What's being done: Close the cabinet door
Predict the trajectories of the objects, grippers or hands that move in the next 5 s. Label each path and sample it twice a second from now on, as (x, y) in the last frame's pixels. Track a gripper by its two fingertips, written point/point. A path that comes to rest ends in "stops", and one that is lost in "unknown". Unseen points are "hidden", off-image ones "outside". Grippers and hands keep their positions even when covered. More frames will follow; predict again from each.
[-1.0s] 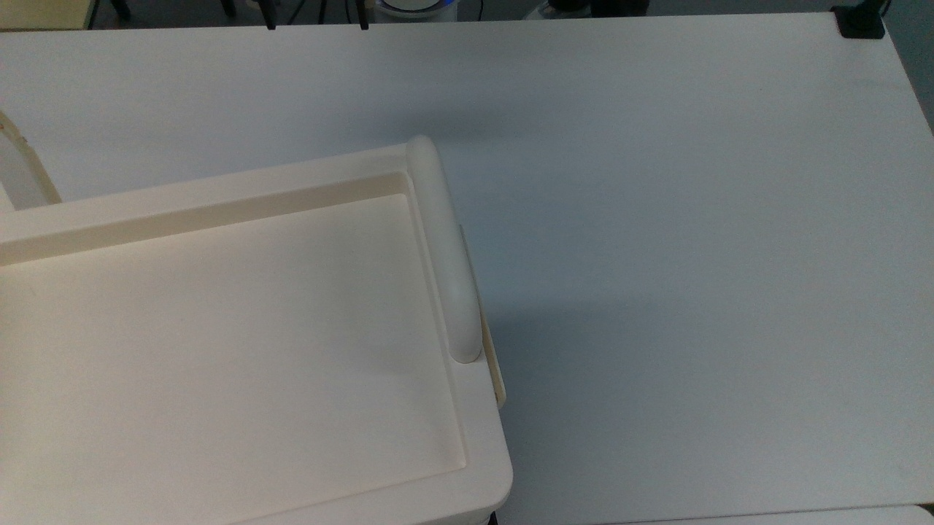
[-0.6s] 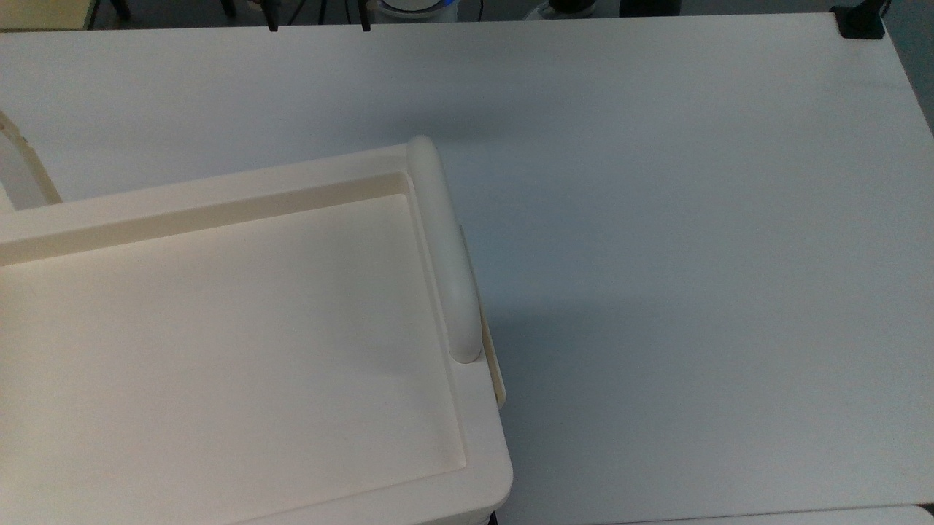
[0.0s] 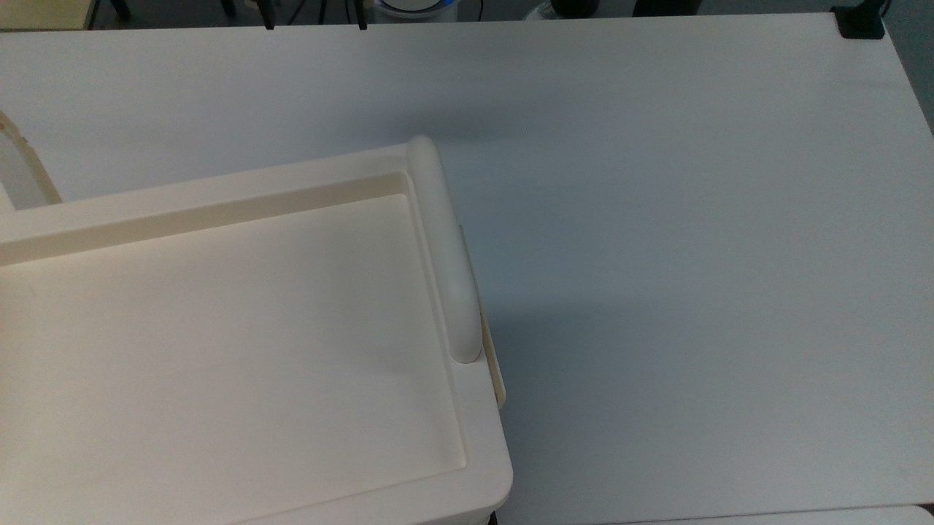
cream cabinet door: (9, 169) (9, 169) (9, 169) (9, 169) (15, 164) (47, 151) (107, 144) (193, 168) (241, 200) hidden hidden
black robot gripper: (270, 28)/(362, 28) (237, 38)/(268, 40) outside outside outside outside (33, 142)/(40, 139) (114, 161)/(128, 159) (172, 192)/(187, 191) (174, 223)/(190, 223) (204, 218)/(222, 219)

